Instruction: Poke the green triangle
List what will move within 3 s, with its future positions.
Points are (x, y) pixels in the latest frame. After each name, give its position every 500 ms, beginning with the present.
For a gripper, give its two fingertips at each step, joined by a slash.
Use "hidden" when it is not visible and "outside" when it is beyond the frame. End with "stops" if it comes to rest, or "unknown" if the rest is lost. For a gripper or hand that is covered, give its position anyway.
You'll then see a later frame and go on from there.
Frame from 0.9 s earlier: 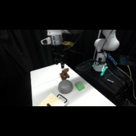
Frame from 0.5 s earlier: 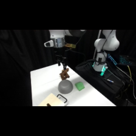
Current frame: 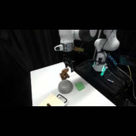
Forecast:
black robot gripper: (67, 68)/(72, 72) (73, 73)/(74, 74) (76, 77)/(77, 77) (79, 82)/(80, 82) (79, 86)/(80, 86) (79, 85)/(80, 85) (77, 77)/(81, 80)

